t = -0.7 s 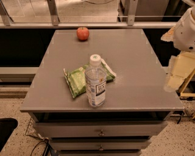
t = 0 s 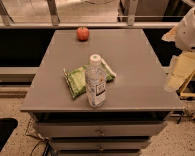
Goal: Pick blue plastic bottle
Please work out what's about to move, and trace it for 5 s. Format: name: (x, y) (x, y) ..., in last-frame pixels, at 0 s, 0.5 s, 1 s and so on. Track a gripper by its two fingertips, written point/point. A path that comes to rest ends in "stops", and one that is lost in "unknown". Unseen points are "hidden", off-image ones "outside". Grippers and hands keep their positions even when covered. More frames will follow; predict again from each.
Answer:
robot gripper: (163, 38)/(169, 90) (163, 46)/(169, 94) (164, 53)/(169, 97) (156, 51)/(158, 93) (148, 49)/(148, 89) (145, 47)/(144, 89) (142, 48)/(140, 92) (130, 54)/(128, 98) (122, 57)/(121, 101) (114, 59)/(114, 102) (105, 60)/(106, 103)

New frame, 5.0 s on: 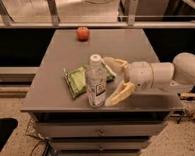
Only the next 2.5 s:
clear plastic bottle with white cap: (96, 82) (95, 82) (95, 81) (94, 81) (95, 72) (97, 62)
robot gripper: (105, 60)/(106, 103) (94, 67)/(92, 95) (91, 70)/(87, 92) (90, 70)/(87, 92) (91, 62)/(87, 83) (92, 53)/(88, 74)

